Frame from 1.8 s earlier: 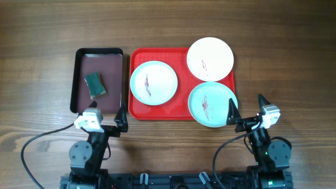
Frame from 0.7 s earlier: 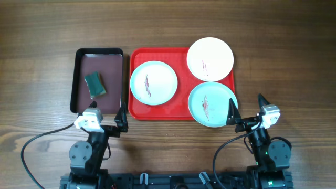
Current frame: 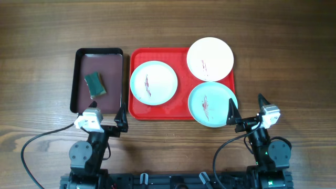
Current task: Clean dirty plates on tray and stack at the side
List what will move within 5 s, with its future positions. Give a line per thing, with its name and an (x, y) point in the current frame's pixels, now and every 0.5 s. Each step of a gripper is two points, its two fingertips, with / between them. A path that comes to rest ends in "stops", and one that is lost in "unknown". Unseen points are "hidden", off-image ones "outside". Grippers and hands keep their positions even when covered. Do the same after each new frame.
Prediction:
robot's left gripper: (97, 101)/(123, 103) (96, 101)/(122, 103) (87, 92)/(117, 94) (85, 78)/(116, 75) (96, 61)/(125, 57) (95, 61)/(125, 56) (80, 71)/(106, 58) (84, 73)/(110, 61) (84, 74)/(109, 62) (82, 88)/(99, 75) (87, 87)/(102, 76)
robot's right gripper: (231, 99)/(258, 95) (226, 101)/(253, 93) (223, 95)/(249, 81) (215, 72)/(239, 58) (197, 66)/(216, 56) (163, 67)/(175, 62) (173, 72)/(181, 70) (175, 79)/(181, 79) (175, 80)/(175, 80) stops

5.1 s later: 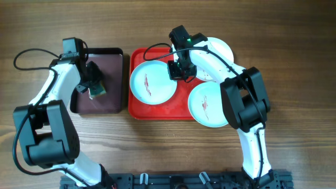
green sponge: (95, 85) (98, 85) (98, 86) (98, 87) (99, 86) (113, 77) (132, 76) (140, 81) (145, 85) (152, 86) (148, 76)
light blue plate: (153, 82) (153, 82) (152, 78) (152, 78) (153, 79) (150, 80) (149, 81) (151, 81) (156, 81) (154, 79) (152, 74)
robot's left gripper: (89, 85)/(100, 77) (88, 89)/(103, 79) (90, 90)/(103, 81) (92, 91)/(102, 84) (99, 90)/(99, 90) (114, 77)/(114, 77) (132, 77)/(132, 77) (141, 84)/(141, 84) (146, 88)/(146, 88) (155, 91)/(155, 90) (142, 73)/(142, 73)

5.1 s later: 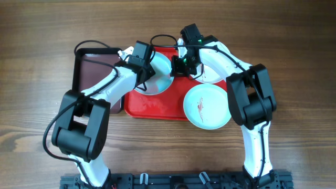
green sponge: (147, 74) (162, 90) (161, 86) (162, 82) (150, 87) (157, 78) (152, 90) (151, 69) (122, 65) (112, 66) (111, 66)
light blue plate: (152, 73) (153, 83) (152, 81) (152, 81) (151, 85) (152, 80) (151, 84) (151, 80) (157, 82) (161, 77) (166, 59)
robot's left gripper: (143, 73)/(143, 73) (164, 92)/(164, 92) (145, 78)/(145, 78) (158, 78)/(158, 78) (155, 94)/(156, 94) (155, 81)/(155, 81) (156, 94)/(156, 94) (150, 72)/(150, 72) (121, 61)/(121, 61) (110, 70)/(110, 70) (110, 70)/(110, 70)
robot's right gripper: (171, 76)/(171, 76) (172, 78)/(172, 78) (172, 79)/(172, 79) (172, 79)/(172, 79) (171, 80)/(172, 80) (172, 79)/(172, 79) (172, 79)/(172, 79) (172, 79)/(172, 79) (175, 80)/(175, 80) (185, 75)/(186, 75) (188, 61)/(189, 61)

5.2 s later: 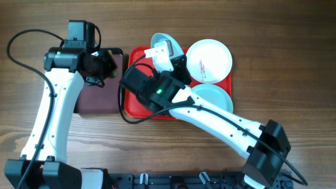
light blue plate: (168, 53) (168, 52) (177, 61) (228, 73) (272, 80) stops
robot's right gripper: (185, 56)/(185, 56) (186, 51)/(187, 51) (189, 66)/(189, 66) (273, 68)/(273, 68) (290, 93)/(290, 93) (278, 78)/(286, 85) (228, 71)/(235, 72) (228, 86)/(233, 87) (229, 87)/(229, 87) (231, 79)/(231, 79) (232, 78)/(241, 79)

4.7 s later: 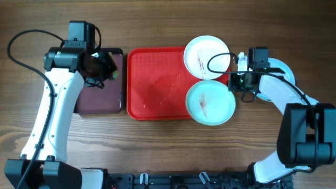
green sponge: (112, 68) (112, 68) (112, 68) (112, 67) (111, 67) (113, 66) (121, 67) (128, 71) (140, 78) (153, 86) (155, 94)
mint green plate: (211, 103) (208, 104) (206, 105) (197, 102) (176, 94) (160, 88) (160, 88) (160, 87) (159, 87) (159, 86) (159, 93)
robot's left gripper: (110, 72)/(110, 72) (110, 72)/(110, 72) (110, 72)/(110, 72) (110, 72)/(110, 72) (110, 72)/(110, 72) (110, 70)/(110, 70) (122, 70)/(122, 70) (130, 73)/(130, 73) (143, 91)/(143, 91) (155, 89)/(156, 89) (149, 96)/(149, 96)
robot's right gripper: (228, 85)/(236, 85) (231, 95)/(239, 98) (229, 111)/(232, 112) (215, 107)/(215, 107) (185, 93)/(185, 93) (179, 90)/(189, 93) (180, 84)/(186, 84) (181, 85)/(181, 85) (180, 86)/(180, 86) (181, 85)/(181, 85) (178, 87)/(179, 87)

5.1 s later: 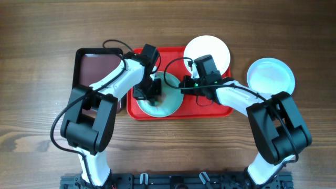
green sponge: (154, 96) (162, 88) (149, 89) (155, 90) (146, 88) (159, 94) (169, 93) (155, 85) (154, 86) (156, 89) (158, 92)
mint green plate: (160, 94) (159, 87) (158, 88) (157, 89) (157, 90) (157, 92) (158, 92) (156, 90) stops
robot's left gripper: (154, 100)/(154, 100) (163, 92)/(163, 92) (141, 97)/(141, 97) (164, 91)/(164, 91) (137, 97)/(137, 97) (162, 99)/(162, 99) (177, 95)/(177, 95) (156, 85)/(156, 85) (163, 99)/(163, 99) (157, 86)/(157, 86) (161, 99)/(161, 99)

